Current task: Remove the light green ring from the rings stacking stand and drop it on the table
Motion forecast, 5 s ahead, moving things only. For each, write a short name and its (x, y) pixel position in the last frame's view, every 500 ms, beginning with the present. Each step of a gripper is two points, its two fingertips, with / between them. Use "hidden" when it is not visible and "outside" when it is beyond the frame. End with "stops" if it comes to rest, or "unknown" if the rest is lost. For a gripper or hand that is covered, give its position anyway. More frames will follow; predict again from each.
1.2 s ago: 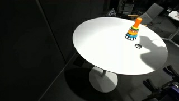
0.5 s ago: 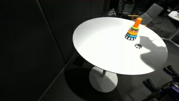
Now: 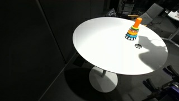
gripper: (173, 12)/(164, 16) (166, 12)/(156, 16) (156, 17)/(146, 20) (149, 22)/(139, 24) (145, 24)/(136, 25) (146, 24)/(136, 26) (144, 25)/(135, 26) (142, 26)/(132, 27) (140, 27)/(131, 28) (139, 27)/(130, 28) (137, 28)/(131, 29)

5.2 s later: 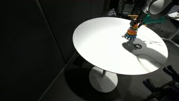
light green ring: (135, 27) (136, 23) (140, 20) (145, 18) (147, 24) (148, 33) (152, 41) (153, 44) (154, 52) (154, 55) (154, 56)
gripper: (137, 28)/(131, 28) (139, 24)/(132, 25) (143, 21)/(136, 22) (148, 18)/(141, 19) (150, 25)/(143, 26) (153, 33)/(146, 35) (157, 41)/(151, 44) (158, 44)/(152, 48) (160, 45)/(153, 50) (163, 44)/(156, 49) (168, 37)/(161, 42)

